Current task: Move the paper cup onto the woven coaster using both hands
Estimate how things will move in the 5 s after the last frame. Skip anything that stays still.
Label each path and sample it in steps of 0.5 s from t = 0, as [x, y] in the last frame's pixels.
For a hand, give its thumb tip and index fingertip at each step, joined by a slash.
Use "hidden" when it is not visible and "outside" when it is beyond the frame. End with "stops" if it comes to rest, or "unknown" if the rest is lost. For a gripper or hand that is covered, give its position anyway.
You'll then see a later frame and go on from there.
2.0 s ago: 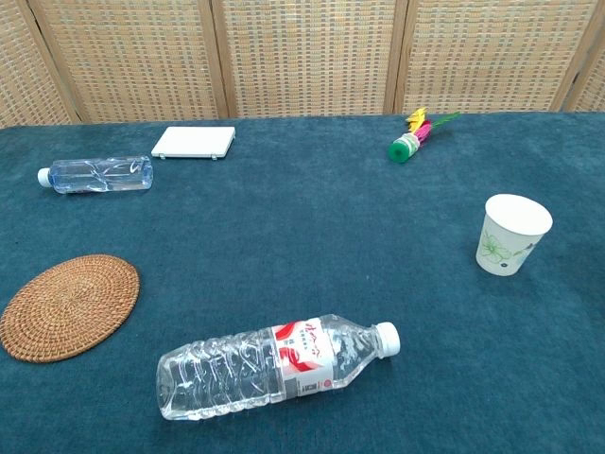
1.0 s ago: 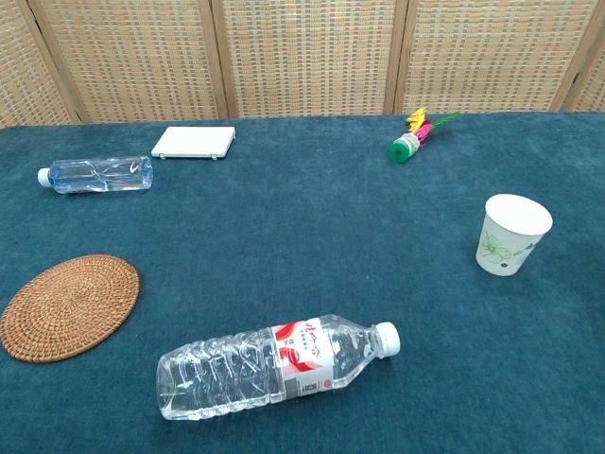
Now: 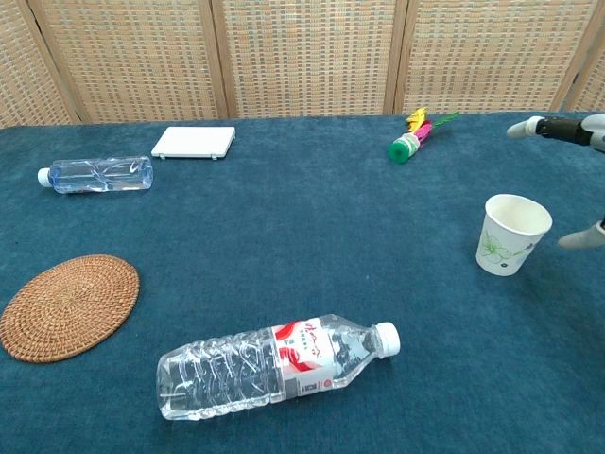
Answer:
white paper cup with floral print: [511, 235] [511, 235] [513, 235] [512, 233] [487, 214] [388, 191] [278, 194] [249, 205] [250, 214] stops
right robot hand: [561, 243]/[509, 133] [538, 254]/[490, 169] [536, 260]/[492, 188] [524, 257]/[493, 201] [499, 236]/[469, 182] [400, 212]/[372, 160] [291, 214]/[261, 164] [264, 228]/[231, 176] [307, 230]/[268, 162] [406, 201]/[362, 109] [562, 222]/[524, 101]

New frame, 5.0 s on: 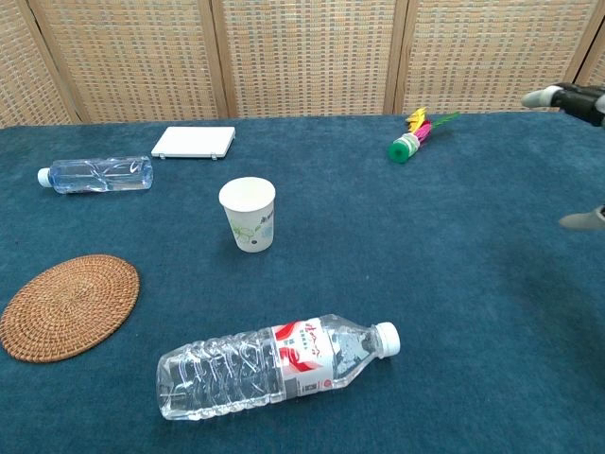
white paper cup with floral print: [250, 214] [250, 214] [250, 214] [250, 214] [250, 214] [250, 214] [250, 214] [248, 213] [229, 208] [156, 198] [76, 230]
left robot hand: outside outside [10, 184]/[73, 89] [102, 181]/[163, 113] [166, 202]/[224, 143] [197, 203]/[252, 149] [219, 219]/[271, 170] [227, 217]/[263, 181] [209, 209]/[242, 178] [127, 202]/[174, 167] [42, 237]/[103, 202]

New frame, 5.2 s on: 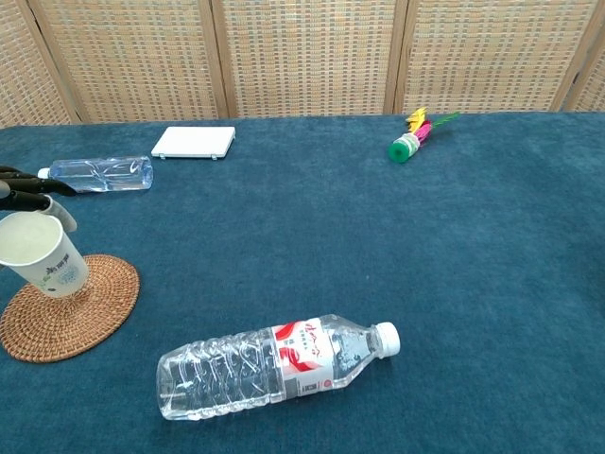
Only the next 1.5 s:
white paper cup with floral print: [42, 254] [40, 269] stops
left robot hand: [8, 262]/[74, 228] [0, 284]/[78, 224] [0, 264]/[71, 191] outside

